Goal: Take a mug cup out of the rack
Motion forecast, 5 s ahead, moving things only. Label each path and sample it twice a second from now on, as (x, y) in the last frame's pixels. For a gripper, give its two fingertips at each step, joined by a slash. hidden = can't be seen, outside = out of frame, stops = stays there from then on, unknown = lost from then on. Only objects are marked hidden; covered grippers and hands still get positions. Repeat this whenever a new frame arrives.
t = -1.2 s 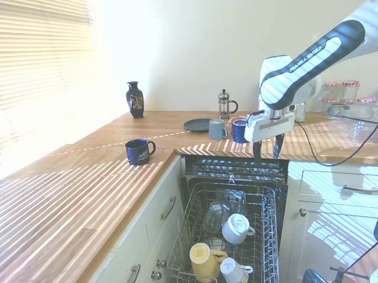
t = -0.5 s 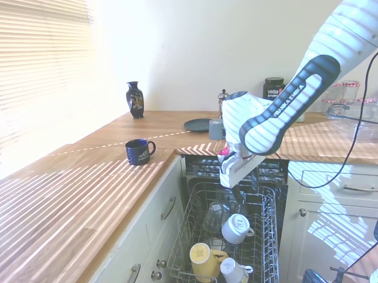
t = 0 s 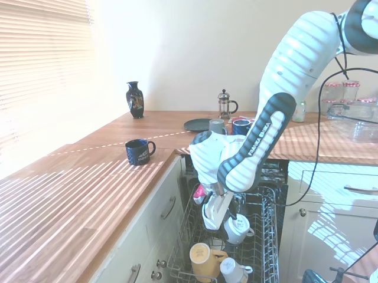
yellow mug: (206, 262) (206, 262) (206, 262) (206, 262) (206, 262) (206, 262) (206, 262) (204, 261) (201, 253) (200, 236) (213, 196)
gripper: (233, 219)/(226, 237) (224, 233)/(222, 252) (221, 243)/(221, 261) (215, 250)/(216, 268) (217, 253)/(219, 271) (215, 252)/(216, 269) (220, 257)/(220, 266) (219, 260)/(219, 263) (214, 251)/(214, 254) (213, 242)/(213, 243) (227, 194)/(226, 195)

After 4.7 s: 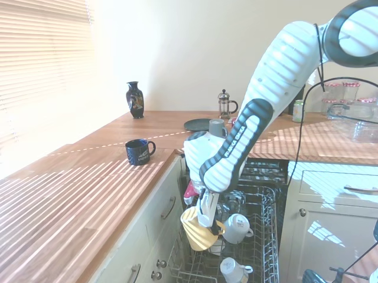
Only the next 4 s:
yellow mug: (201, 229) (221, 175) (232, 140) (232, 134) (232, 132) (229, 136) (228, 136) (226, 137) (224, 137)
gripper: (216, 228)/(216, 230) (237, 170)/(236, 171) (247, 143)/(246, 144) (244, 137)/(244, 137) (243, 135)/(242, 136) (239, 142)/(238, 142) (239, 143)/(239, 143) (238, 142)/(237, 142) (236, 145)/(235, 146)

